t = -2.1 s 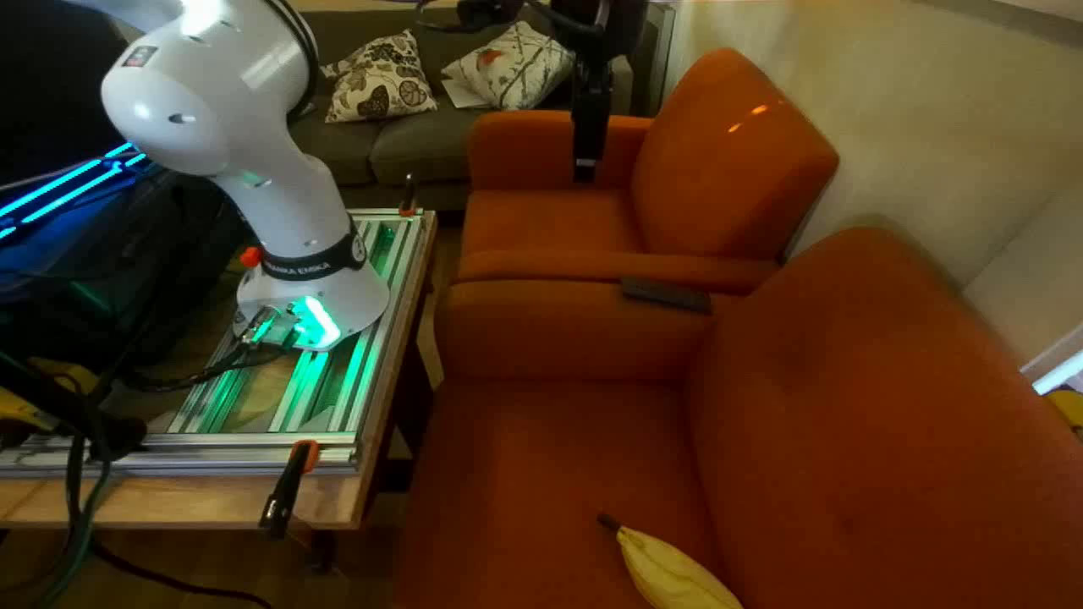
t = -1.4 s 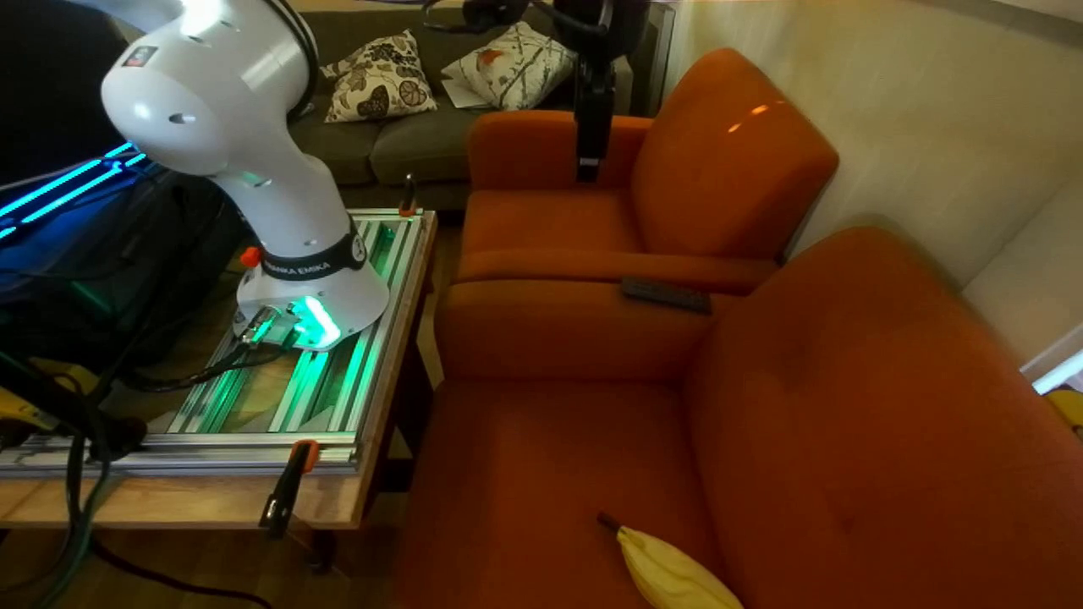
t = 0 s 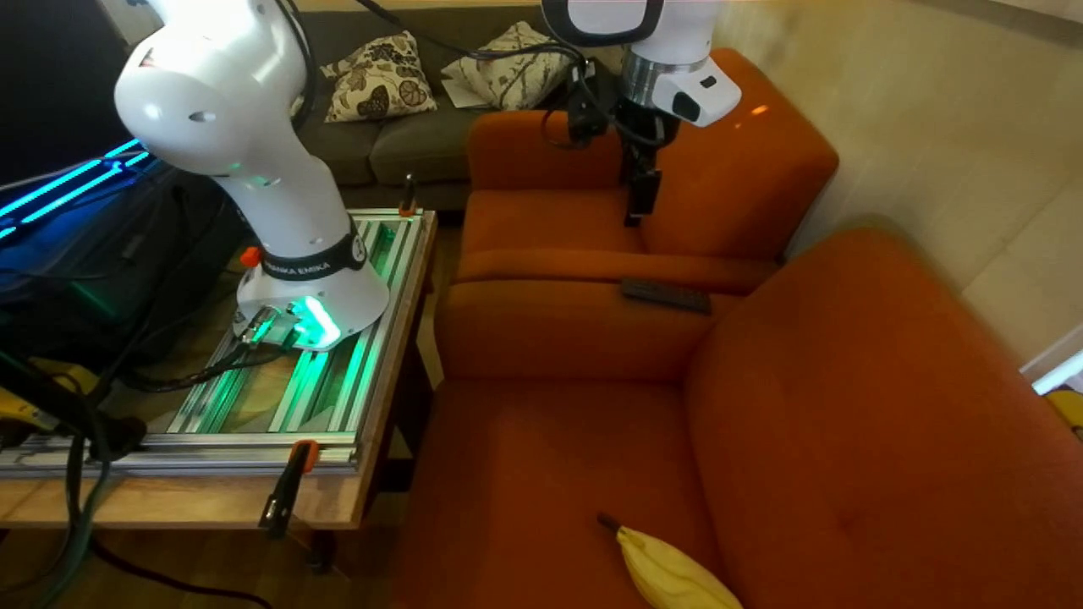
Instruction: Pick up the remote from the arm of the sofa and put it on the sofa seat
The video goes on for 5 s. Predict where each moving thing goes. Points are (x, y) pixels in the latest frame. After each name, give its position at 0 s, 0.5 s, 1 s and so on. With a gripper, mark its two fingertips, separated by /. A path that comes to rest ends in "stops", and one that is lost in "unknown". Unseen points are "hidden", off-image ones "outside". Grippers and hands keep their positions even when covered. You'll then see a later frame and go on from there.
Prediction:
black remote control: (665, 296) (665, 296) (665, 296) (665, 296) (665, 296) (665, 296) (665, 296) (667, 296) (667, 296) (667, 314) (666, 344)
gripper: (633, 225)/(627, 186) (642, 248)/(643, 211) (650, 273)/(653, 238) (654, 285)/(658, 251) (654, 296)/(658, 263) (663, 304)/(667, 271) (664, 309)/(668, 277) (667, 309)/(669, 292) (665, 309)/(667, 292) (664, 329)/(672, 312) (660, 358)/(675, 343)

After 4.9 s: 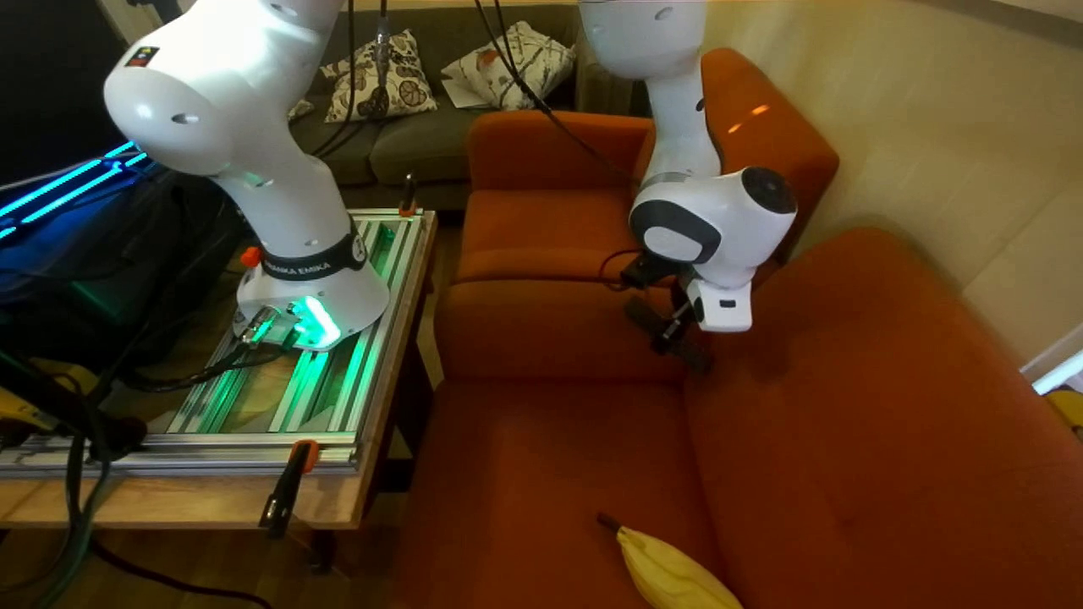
black remote control: (667, 335) (656, 367) (622, 391) (616, 406) (611, 422) (604, 430) (600, 432) (598, 435) stops
gripper: (660, 350)/(674, 335) (644, 379)/(664, 366) (608, 404)/(630, 396) (589, 431)/(612, 426) (592, 437)/(615, 433) (590, 436)/(614, 432) (585, 437)/(608, 434) (584, 438)/(608, 435) (582, 439)/(608, 435) (584, 441)/(629, 434) (618, 417)/(662, 400)

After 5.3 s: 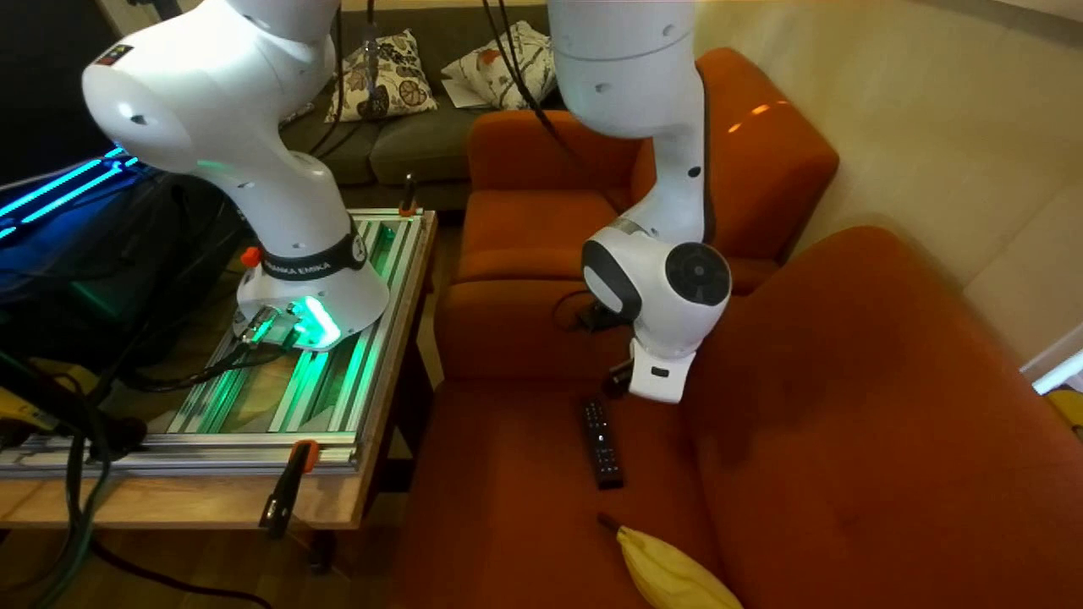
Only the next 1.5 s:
gripper: (617, 394)/(657, 369) (600, 350)/(627, 315) (608, 326)/(616, 288) (609, 325)/(616, 287)

